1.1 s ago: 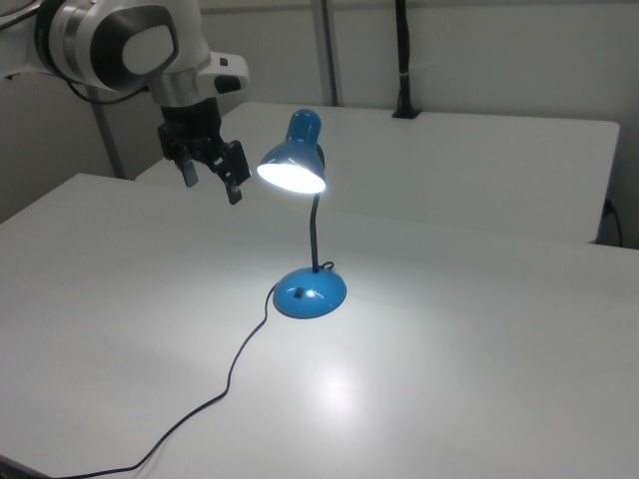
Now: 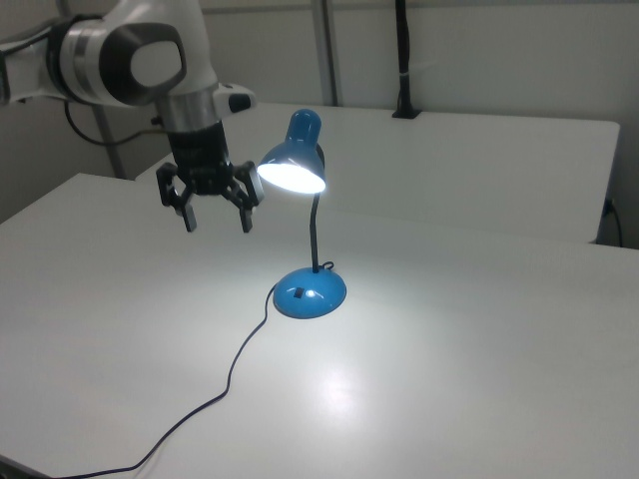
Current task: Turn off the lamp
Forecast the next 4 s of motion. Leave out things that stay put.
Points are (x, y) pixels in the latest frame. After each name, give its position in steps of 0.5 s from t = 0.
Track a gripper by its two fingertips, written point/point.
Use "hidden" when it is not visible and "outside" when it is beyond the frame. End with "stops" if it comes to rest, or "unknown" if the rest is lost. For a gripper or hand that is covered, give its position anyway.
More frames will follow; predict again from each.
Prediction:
gripper: (247, 230)/(196, 230) (262, 278)/(248, 278) (287, 290)/(287, 290) (294, 289)/(294, 289) (297, 297)/(297, 297) (301, 298)/(300, 298) (290, 322)/(289, 322) (263, 300)/(228, 294) (245, 222)/(201, 213)

